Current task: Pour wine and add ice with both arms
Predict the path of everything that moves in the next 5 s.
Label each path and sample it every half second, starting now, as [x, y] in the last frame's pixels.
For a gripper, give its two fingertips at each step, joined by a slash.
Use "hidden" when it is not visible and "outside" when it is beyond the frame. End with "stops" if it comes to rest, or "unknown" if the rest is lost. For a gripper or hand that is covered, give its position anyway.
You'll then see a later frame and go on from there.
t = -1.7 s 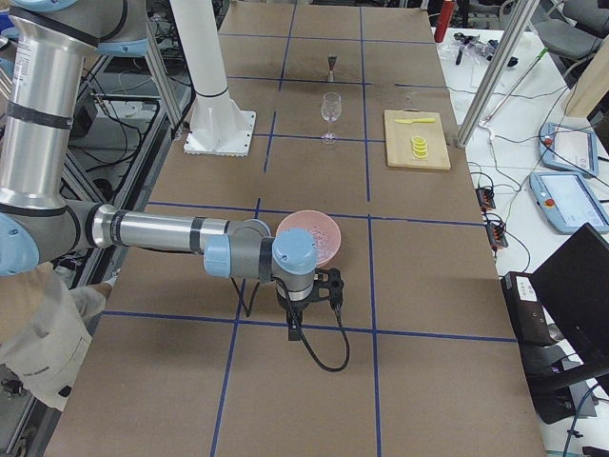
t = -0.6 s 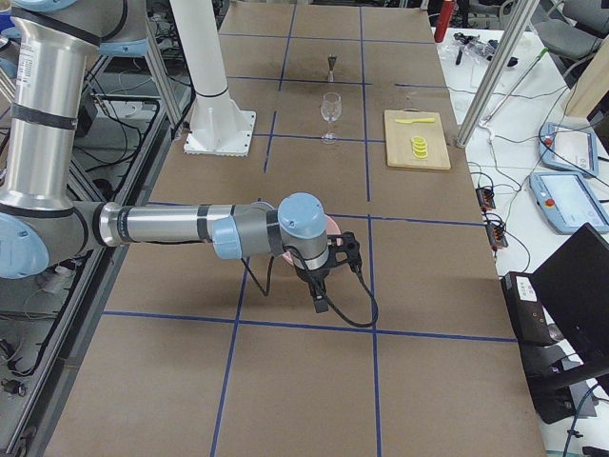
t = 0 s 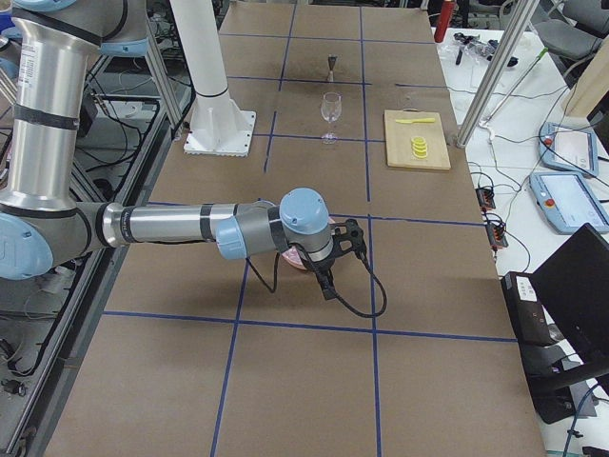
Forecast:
robot's left gripper: outside outside [372, 7]/[364, 15] [357, 27]/[351, 36] [347, 40]/[343, 50] [344, 49]/[340, 59] [344, 58]/[341, 69] [344, 65]/[342, 74] stops

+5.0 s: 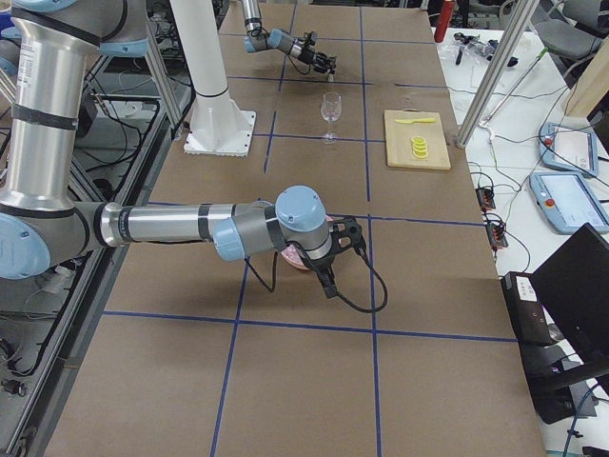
steel jigger: [331, 69] [331, 69] [331, 68] [332, 66] [333, 67] [333, 69] [334, 70] [333, 74] [333, 78] stops
robot's left gripper: [345, 67]/[343, 72] [344, 67]/[343, 73] [344, 69]/[343, 72] [345, 67]/[345, 69] [345, 63]/[344, 65] [343, 61]/[341, 64] [346, 72]/[344, 76] [347, 82]/[344, 86] [346, 87]/[344, 92] [348, 86]/[345, 91] [350, 83]/[347, 87]

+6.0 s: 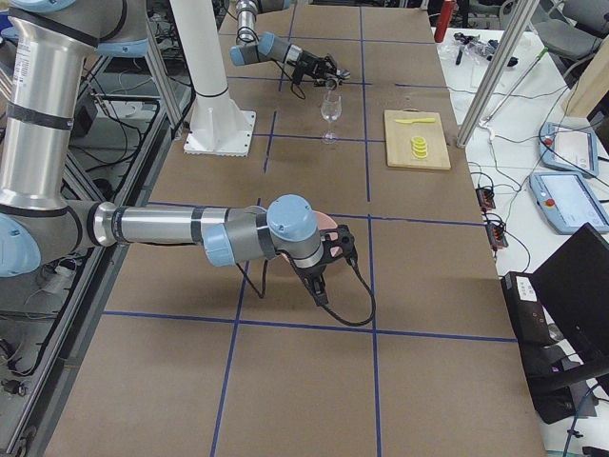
steel jigger: [338, 79] [338, 78] [339, 75] [338, 70] [337, 65] [338, 56] [337, 56] [336, 59] [334, 62] [331, 66] [328, 69]
robot's left gripper: [351, 80]/[349, 84] [351, 79]/[349, 83] [351, 77]/[350, 80] [355, 70]/[353, 75] [353, 68]/[350, 73] [351, 58]/[349, 62] [351, 55]/[349, 59] [349, 57]/[348, 60] [347, 64]/[346, 67] [343, 69]/[342, 72] [341, 70]/[340, 73]

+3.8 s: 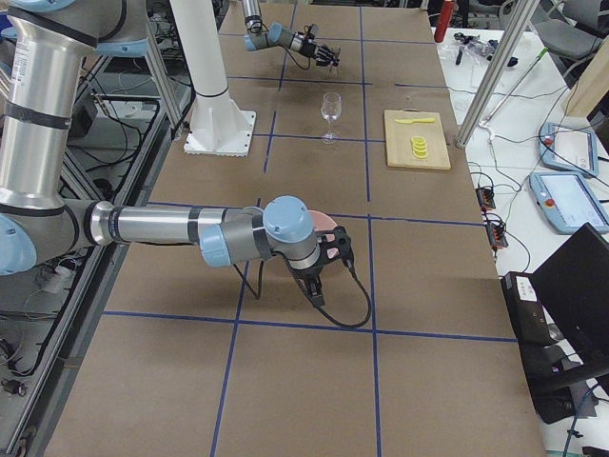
robot's left gripper: [348, 61]/[347, 64] [345, 67]/[344, 70] [341, 70]/[340, 73] [341, 69]/[339, 74] [343, 57]/[340, 67] [345, 50]/[341, 60] [360, 45]/[354, 57] [381, 23]/[373, 37] outside outside outside/[338, 2]

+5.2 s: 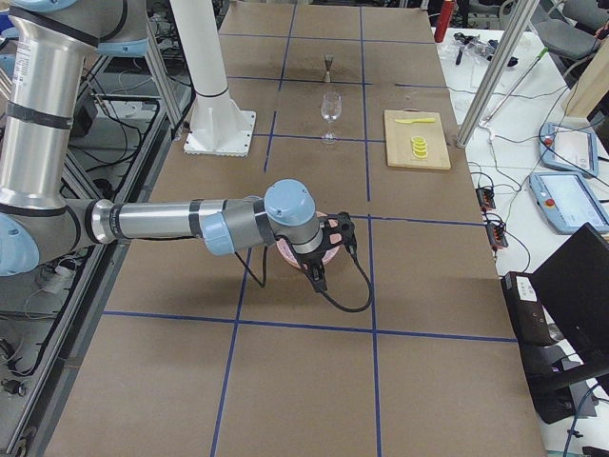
clear ice cube: hidden hidden [304, 248] [304, 248] [305, 244] [307, 232] [309, 219] [313, 179] [318, 133] [323, 100] [326, 94]
robot's right gripper: [316, 253]/[323, 285] [316, 226]/[319, 255] [314, 217]/[313, 242] [311, 228]/[311, 246] [308, 233]/[309, 249] [308, 237]/[308, 243] [312, 215]/[313, 222] [322, 178]/[323, 184] [324, 130]/[325, 136] [326, 90]/[325, 94] [329, 86]/[328, 90]

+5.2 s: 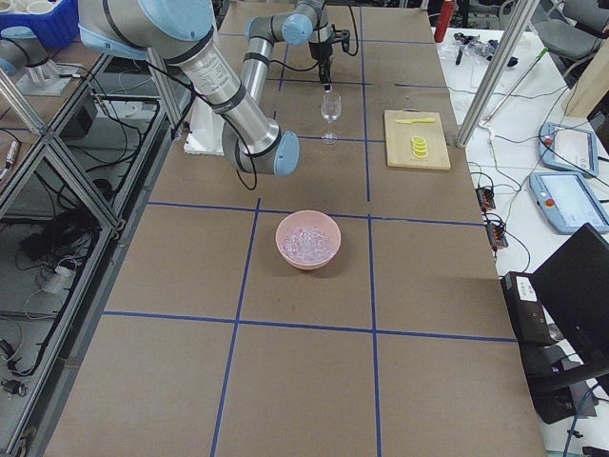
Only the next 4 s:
clear ice cube: [327, 91] [326, 92] [330, 111] [331, 116] stops
robot's right gripper: [328, 87]/[328, 91] [328, 82]/[327, 93] [330, 85]/[329, 100] [341, 121]/[346, 137] [340, 199]/[349, 220] [316, 272]/[316, 300] [303, 284]/[306, 315] [300, 286]/[302, 317] [298, 287]/[300, 318]

